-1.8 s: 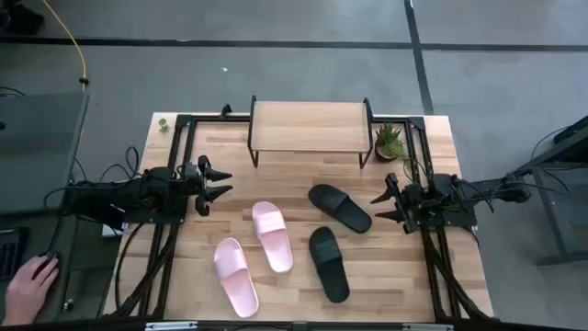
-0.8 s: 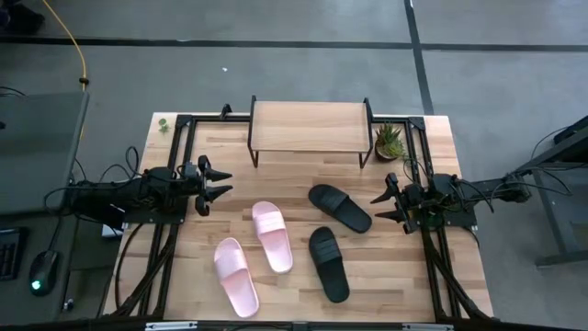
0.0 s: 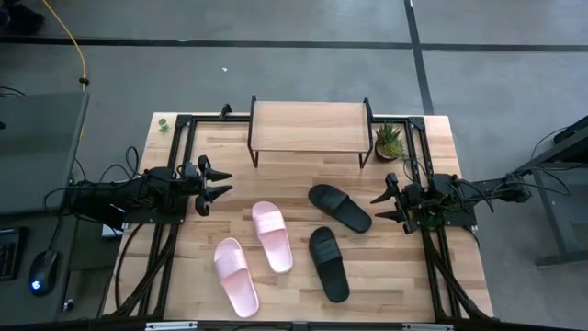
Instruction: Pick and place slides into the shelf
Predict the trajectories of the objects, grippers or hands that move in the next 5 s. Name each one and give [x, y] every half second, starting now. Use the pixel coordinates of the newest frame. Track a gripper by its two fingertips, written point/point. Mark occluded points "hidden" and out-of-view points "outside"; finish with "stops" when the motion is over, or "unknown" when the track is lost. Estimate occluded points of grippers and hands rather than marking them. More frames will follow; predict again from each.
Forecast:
robot's left gripper: [232, 177]/[232, 187] [232, 177]/[232, 187] [232, 177]/[232, 187] [232, 177]/[232, 187] [232, 176]/[232, 186] [232, 177]/[232, 186] [232, 176]/[232, 186] [231, 173]/[232, 182] [227, 163]/[228, 173] [223, 161]/[224, 169] [220, 153]/[220, 162]
robot's right gripper: [374, 215]/[370, 204] [374, 215]/[370, 204] [374, 215]/[370, 204] [374, 215]/[370, 204] [374, 215]/[370, 204] [374, 215]/[370, 204] [374, 215]/[370, 204] [374, 214]/[370, 203] [372, 209]/[369, 198] [371, 202]/[369, 191] [384, 183]/[384, 171]

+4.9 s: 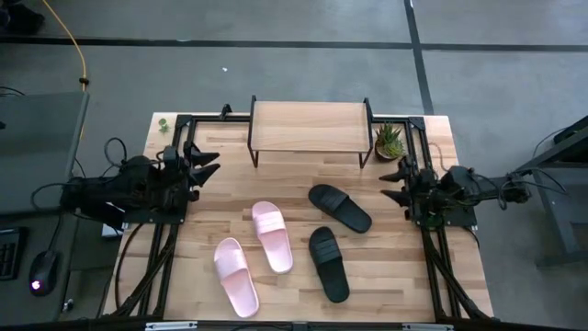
robot's right gripper: [380, 190]/[379, 178] [390, 168]/[391, 155] [355, 171]/[358, 159] [352, 184]/[354, 172] [353, 199]/[353, 186] [355, 205]/[355, 192] [349, 206]/[349, 193] [345, 205]/[345, 193] [339, 206]/[339, 193] [337, 203]/[337, 191] [336, 201]/[337, 189]

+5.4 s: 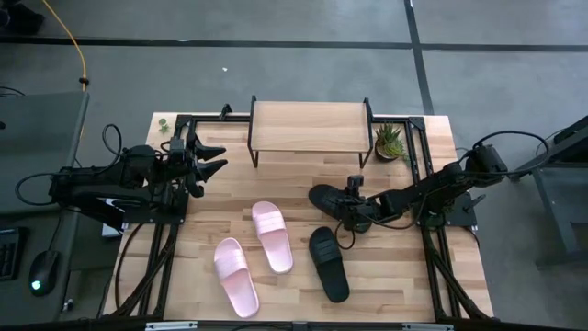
black slide sandal: [340, 208] [340, 209] [339, 204] [337, 200] [334, 191] [332, 172] [333, 149] [337, 133] [340, 123] [342, 119] [345, 118]
robot's right gripper: [336, 201]/[337, 192] [336, 198]/[336, 197] [337, 194]/[337, 194] [334, 186]/[334, 186] [335, 173]/[335, 173] [335, 155]/[335, 155] [339, 132]/[339, 132] [345, 116]/[345, 116] [349, 105]/[349, 105] stops

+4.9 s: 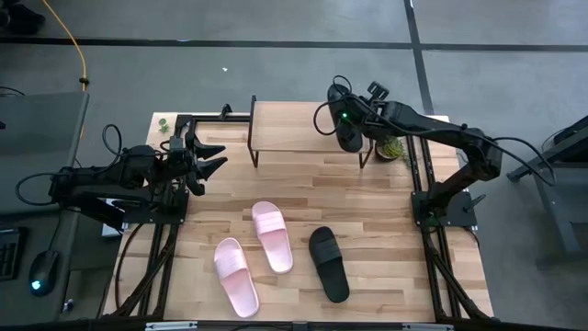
robot's right gripper: [354, 104]/[354, 104] [354, 105]/[354, 105] [356, 108]/[356, 108] [359, 107]/[359, 107] [358, 107]/[358, 107] [357, 108]/[357, 108] [358, 108]/[358, 108] [360, 112]/[360, 112] [362, 112]/[362, 112] [359, 116]/[361, 111] [355, 120]/[358, 114]

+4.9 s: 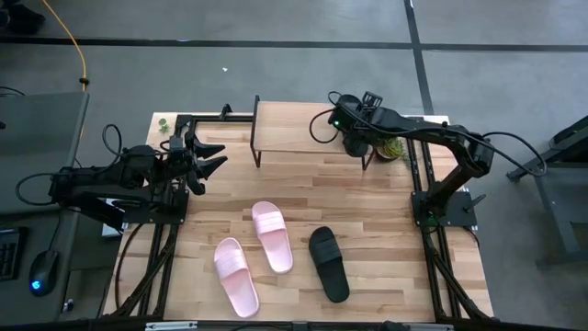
robot's left gripper: [226, 148]/[228, 157] [226, 147]/[228, 157] [226, 148]/[228, 157] [226, 148]/[228, 157] [226, 148]/[228, 157] [226, 148]/[228, 157] [226, 148]/[228, 158] [232, 161]/[231, 171] [253, 181]/[252, 190] [258, 204]/[253, 215] [258, 205]/[254, 215]
robot's right gripper: [356, 119]/[359, 113] [356, 120]/[359, 114] [357, 122]/[361, 114] [358, 120]/[363, 112] [345, 142]/[349, 133] [329, 169]/[330, 160] [325, 186]/[326, 176] [323, 196]/[324, 185] [324, 205]/[326, 194] [320, 217]/[320, 206] [323, 234]/[323, 223]

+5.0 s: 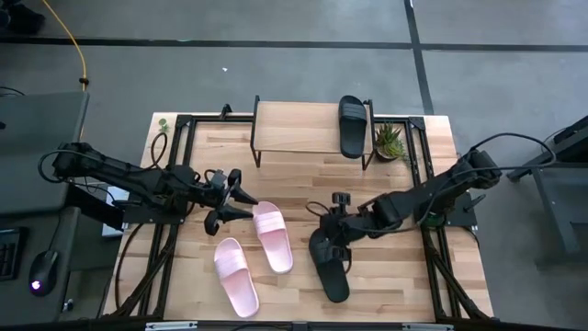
robot's right gripper: [323, 234]/[323, 223] [329, 250]/[328, 238] [331, 258]/[330, 247] [334, 267]/[332, 256] [329, 271]/[327, 260] [331, 270]/[328, 260] [333, 269]/[331, 259] [331, 265]/[329, 256] [333, 255]/[331, 246] [329, 255]/[327, 246] [328, 251]/[328, 250]

